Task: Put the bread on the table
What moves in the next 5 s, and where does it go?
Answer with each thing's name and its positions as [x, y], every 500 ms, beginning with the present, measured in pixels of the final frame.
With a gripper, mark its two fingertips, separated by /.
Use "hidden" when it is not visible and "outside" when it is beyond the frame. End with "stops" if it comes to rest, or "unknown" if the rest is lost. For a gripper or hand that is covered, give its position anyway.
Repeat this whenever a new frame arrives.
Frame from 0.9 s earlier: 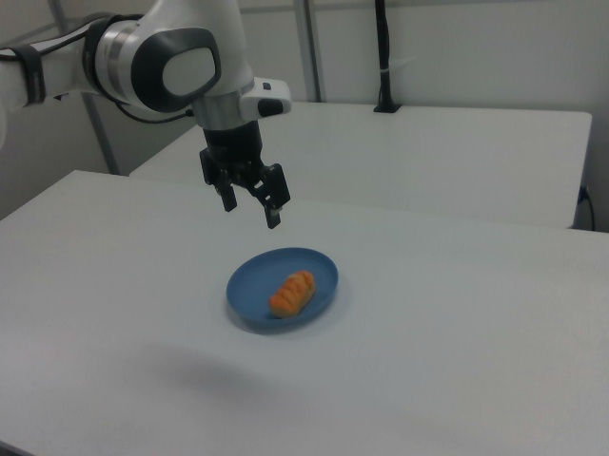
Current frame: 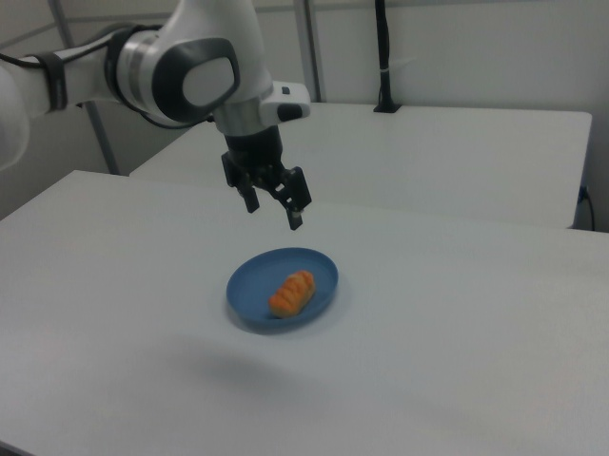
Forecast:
golden bread roll: [292, 294] [292, 294] [292, 294] [291, 294] [303, 295] [343, 299] [384, 303] [422, 320] [455, 381] [487, 442] [493, 444]
gripper: [296, 227]/[256, 212] [315, 265]/[278, 251] [311, 282]/[275, 269] [304, 292]/[272, 280] [295, 295]/[287, 293] [304, 278]/[300, 277] [357, 264]/[354, 263] [430, 328]/[425, 327] [466, 421]/[461, 421] [485, 452]/[449, 445] [503, 430]/[438, 418]

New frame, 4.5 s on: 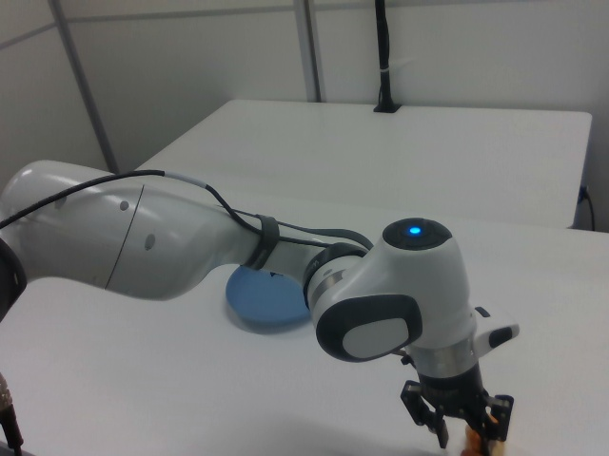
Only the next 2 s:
golden bread roll: [488, 444] [493, 444] [498, 444] stops
gripper: [486, 452]/[449, 445] [503, 429]/[438, 417] [425, 332]/[367, 314] [271, 216]/[220, 205] [223, 216]/[177, 207]

